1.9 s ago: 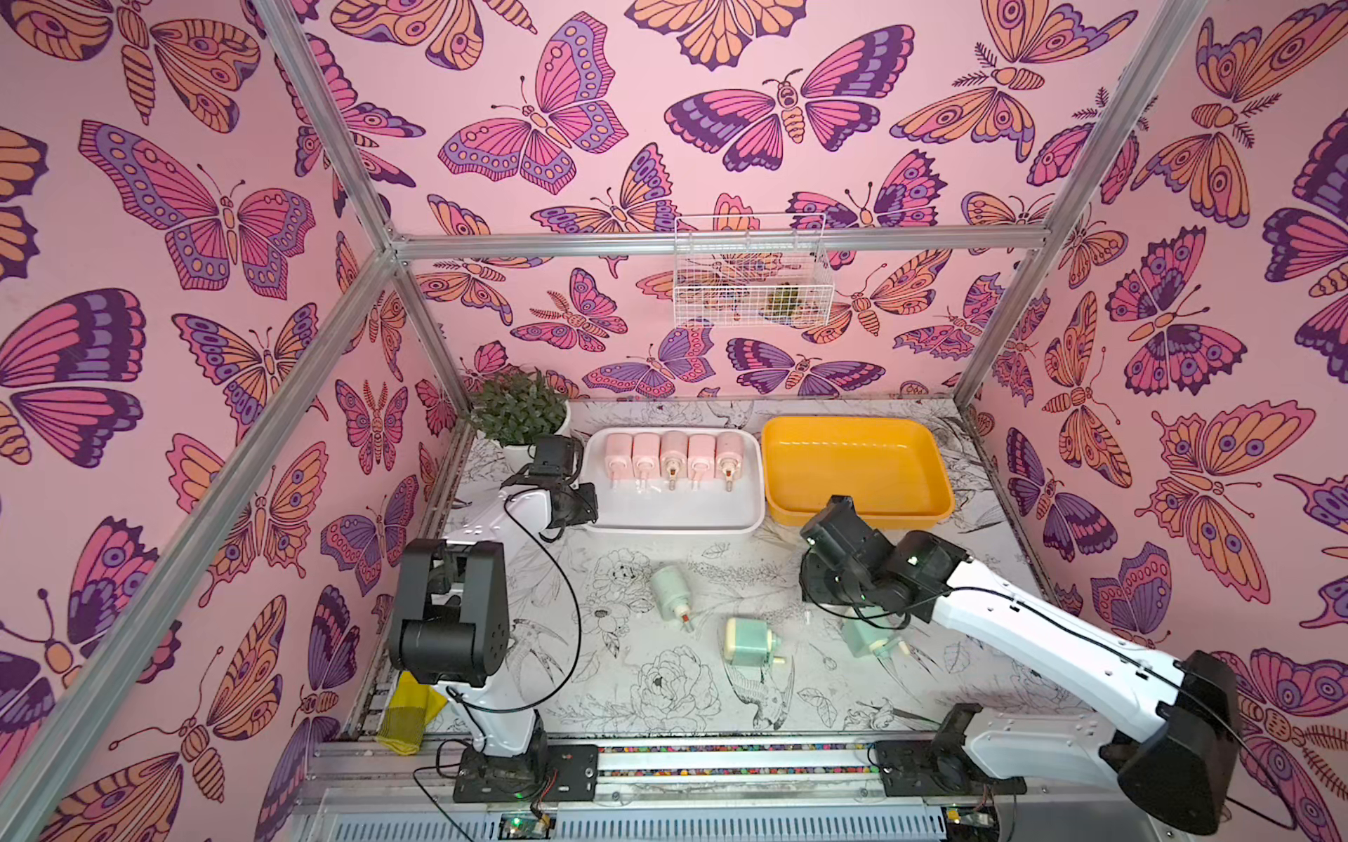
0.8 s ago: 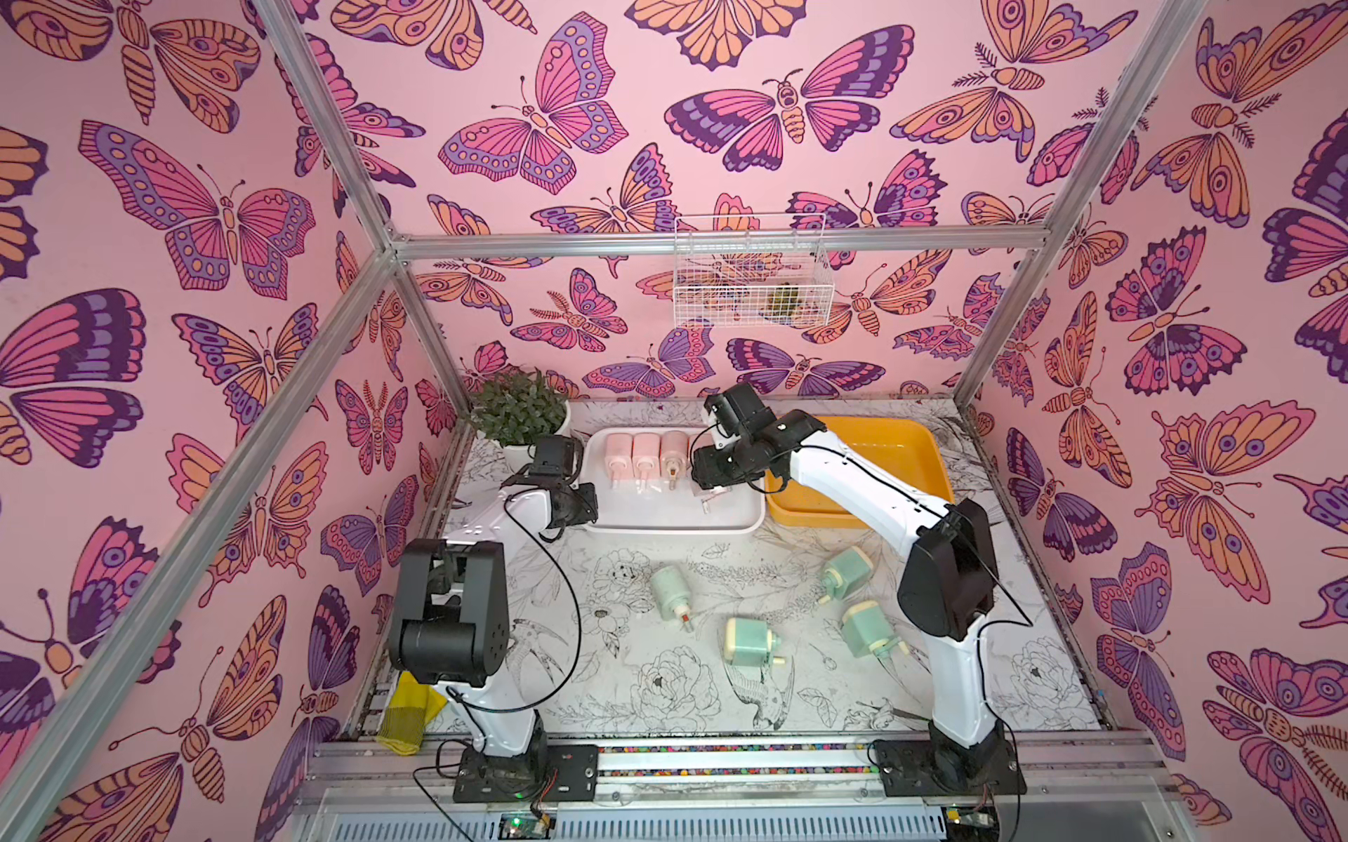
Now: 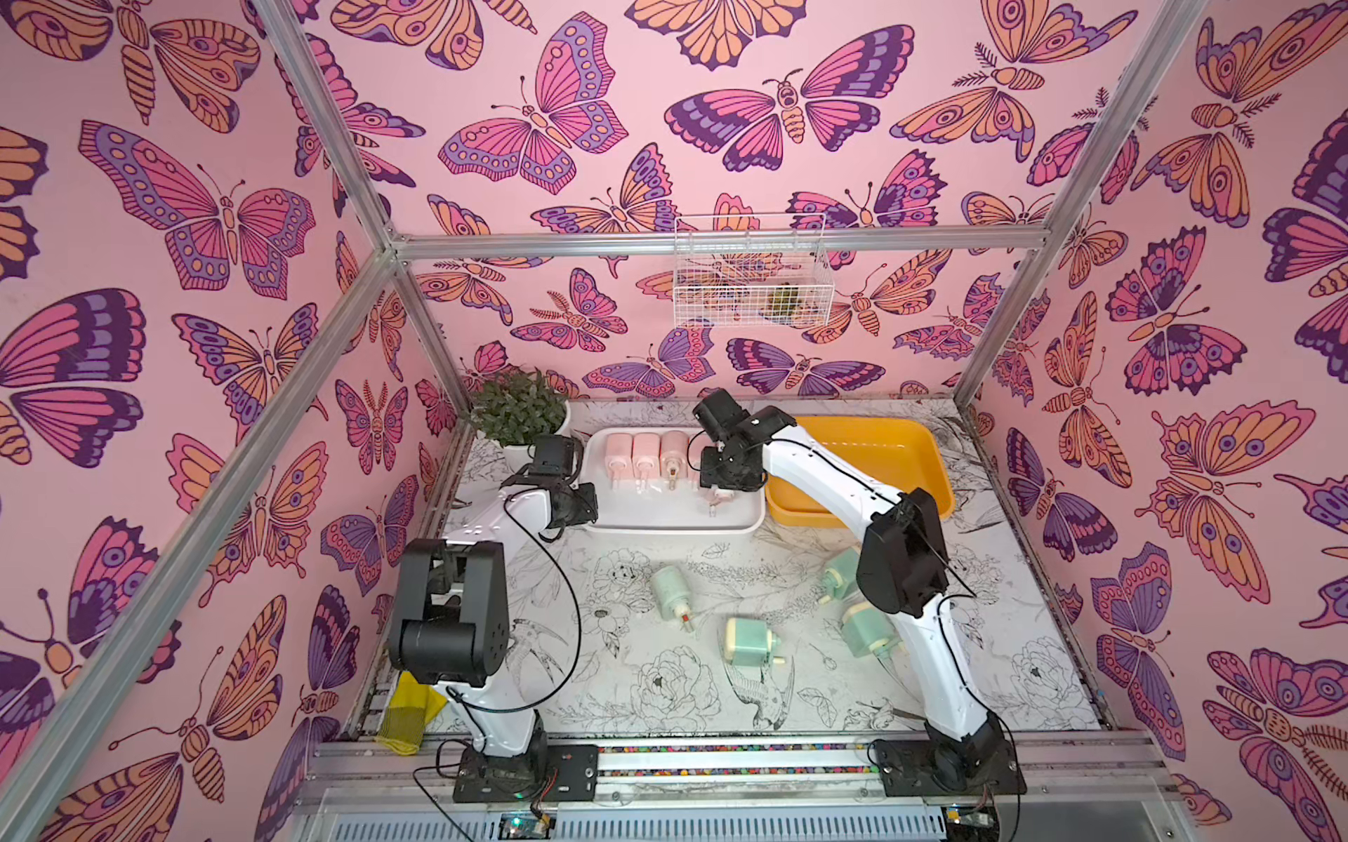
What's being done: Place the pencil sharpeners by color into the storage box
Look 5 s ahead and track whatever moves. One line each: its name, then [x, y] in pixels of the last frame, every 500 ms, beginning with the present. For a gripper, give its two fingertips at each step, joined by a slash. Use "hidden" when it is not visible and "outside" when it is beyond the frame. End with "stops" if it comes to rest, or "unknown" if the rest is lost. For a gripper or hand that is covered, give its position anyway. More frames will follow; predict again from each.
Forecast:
robot's left gripper: [580, 511]/[585, 510] [580, 511]/[585, 510] [580, 512]/[585, 511] [580, 512]/[585, 511] [579, 517]/[585, 515] [568, 522]/[573, 521] [561, 524]/[566, 522] [534, 527]/[573, 519] [538, 503]/[592, 493] [673, 493]/[721, 517] [708, 490]/[751, 522]
robot's right gripper: [706, 479]/[735, 482] [701, 497]/[729, 500] [698, 498]/[736, 501] [695, 496]/[736, 498] [711, 448]/[764, 451] [775, 440]/[833, 440] [786, 457]/[843, 454] [815, 458]/[871, 461] [881, 455]/[937, 466] [938, 487]/[988, 508] [933, 497]/[960, 511]

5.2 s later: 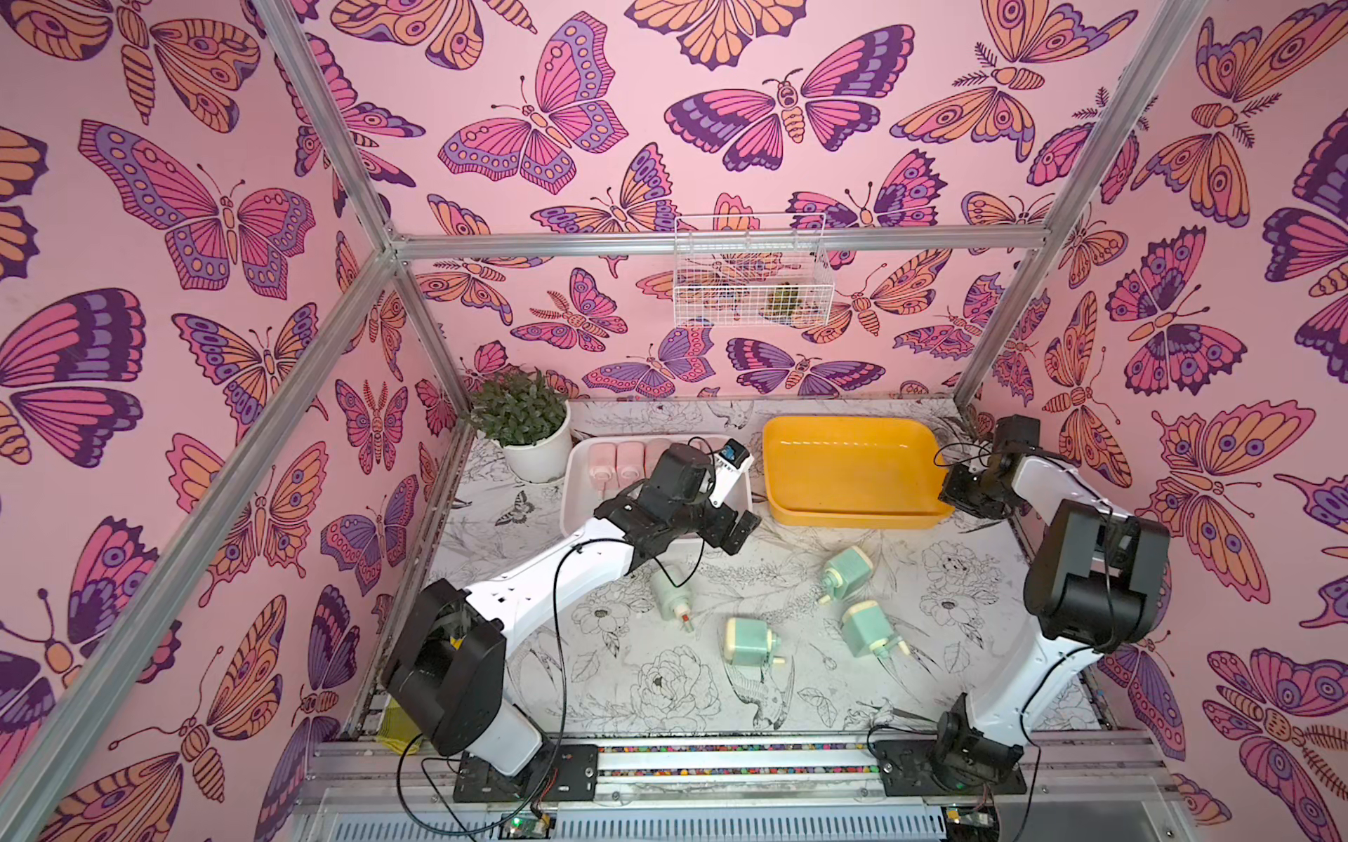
yellow storage tray: [855, 469] [857, 460] [845, 481] [845, 495] stops
robot's left gripper: [717, 488]/[759, 522] [724, 490]/[763, 526] [726, 481]/[766, 519] [718, 478]/[760, 514] [594, 485]/[647, 482] [542, 516]/[592, 500] [553, 525]/[592, 513] [556, 532]/[570, 526] [564, 540]/[575, 533] [548, 540]/[589, 517] [586, 508]/[639, 498]
robot's right gripper: [939, 496]/[954, 504] [942, 497]/[948, 499] [932, 508]/[937, 509] [938, 514]/[944, 515] [930, 508]/[949, 513] [940, 476]/[991, 495] [935, 478]/[983, 500] [929, 478]/[976, 499] [910, 479]/[955, 498] [880, 490]/[926, 502] [764, 582]/[795, 547]

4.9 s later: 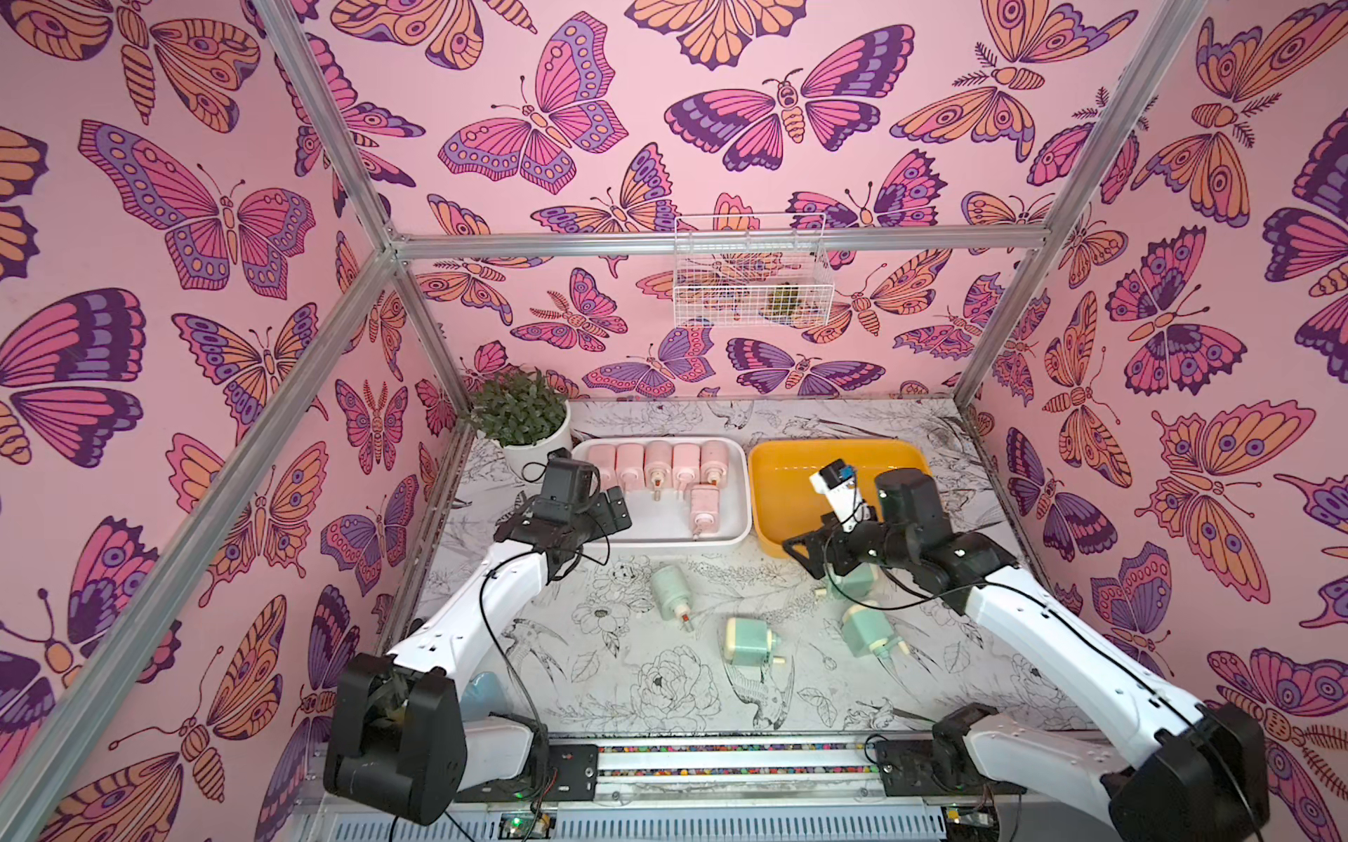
green pencil sharpener: [750, 642] [750, 642] [749, 642] [748, 641] [752, 624] [770, 580] [826, 482] [865, 470] [877, 468] [885, 472] [887, 474]
robot's left gripper: [571, 522]/[621, 505] [612, 496]/[664, 500] [632, 499]/[681, 510] [631, 499]/[680, 510] [630, 497]/[680, 508] [631, 499]/[680, 508] [633, 498]/[682, 505] [637, 502]/[685, 509] [638, 508]/[686, 514] [638, 509]/[686, 514] [654, 515]/[699, 526]
robot's right gripper: [783, 546]/[821, 522] [751, 648]/[764, 597] [746, 669]/[750, 615] [747, 662]/[749, 625] [753, 648]/[753, 614] [767, 601]/[774, 569] [815, 495]/[839, 477] [849, 470]/[879, 465] [861, 468]/[890, 467] [872, 471]/[900, 471] [871, 474]/[899, 474]

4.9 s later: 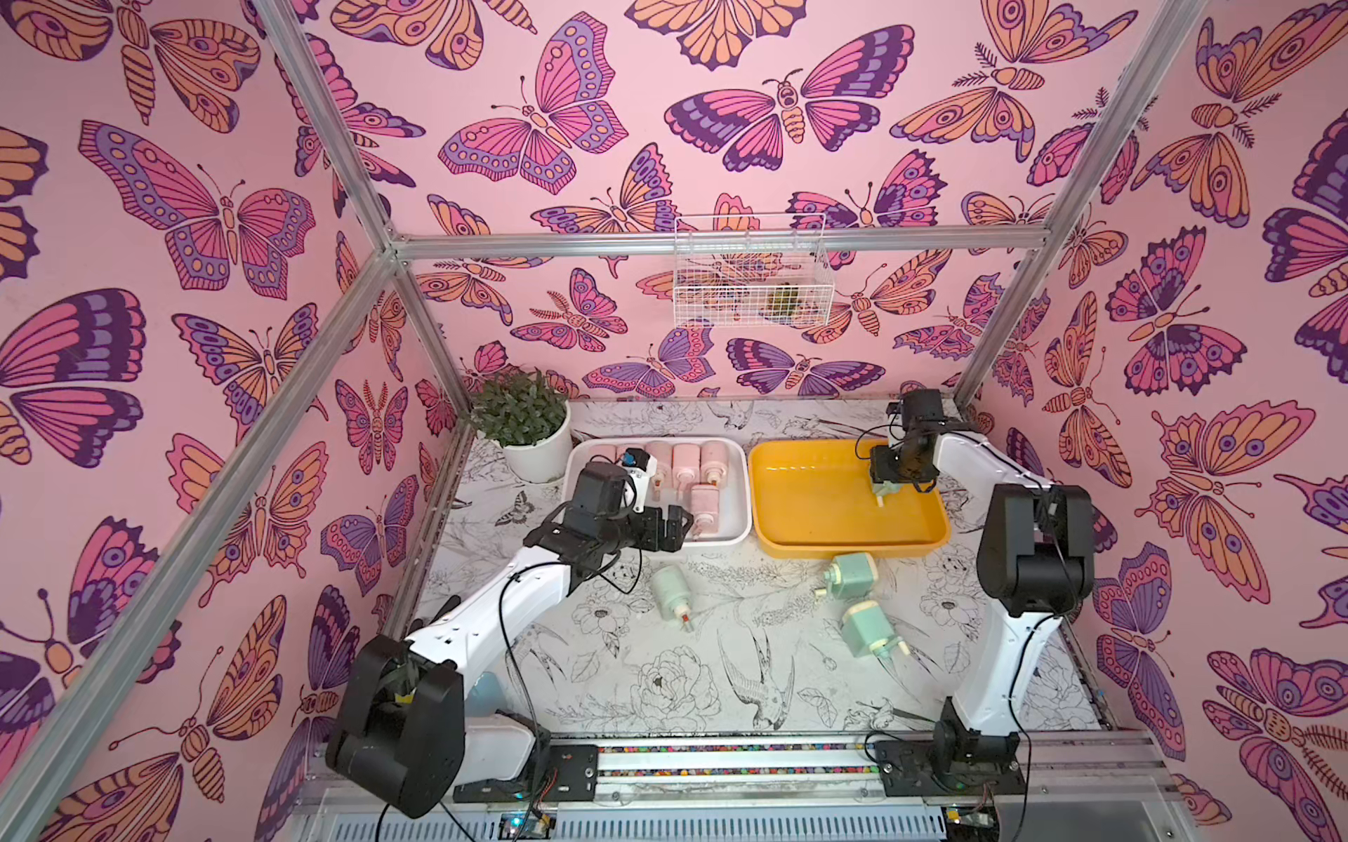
robot's left gripper: [646, 513]/[693, 520] [692, 527]/[732, 553] [694, 525]/[734, 550] [691, 523]/[732, 548] [687, 519]/[730, 540] [694, 518]/[737, 541] [704, 519]/[745, 542] [714, 517]/[755, 539] stops
robot's right gripper: [871, 473]/[900, 473] [871, 477]/[902, 477] [870, 479]/[907, 478] [871, 472]/[909, 471] [882, 473]/[924, 477] [861, 513]/[897, 524] [843, 554]/[878, 569] [844, 590]/[890, 594] [839, 611]/[886, 613] [837, 621]/[884, 624] [833, 624]/[879, 628]

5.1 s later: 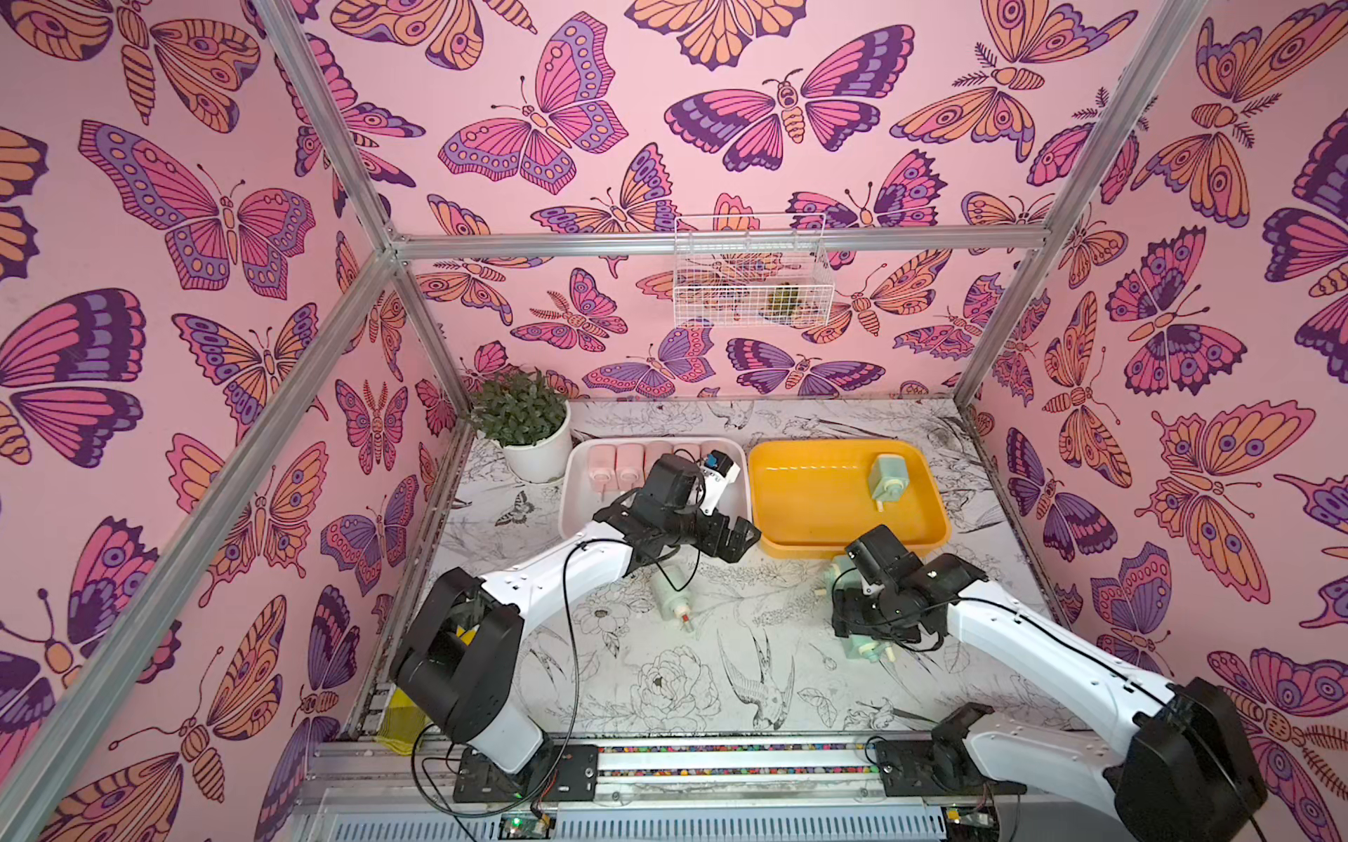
green pencil sharpener: [862, 634] [859, 636] [857, 636] [857, 635] [859, 633] [859, 618] [844, 581] [825, 538] [825, 501] [838, 478] [847, 467]
robot's right gripper: [832, 624]/[879, 629] [832, 626]/[880, 636] [826, 624]/[872, 633] [836, 634]/[871, 638] [838, 634]/[874, 637] [836, 621]/[871, 621] [822, 593]/[856, 587] [807, 534]/[840, 529] [809, 497]/[843, 492] [820, 470]/[853, 466] [824, 469]/[855, 465]

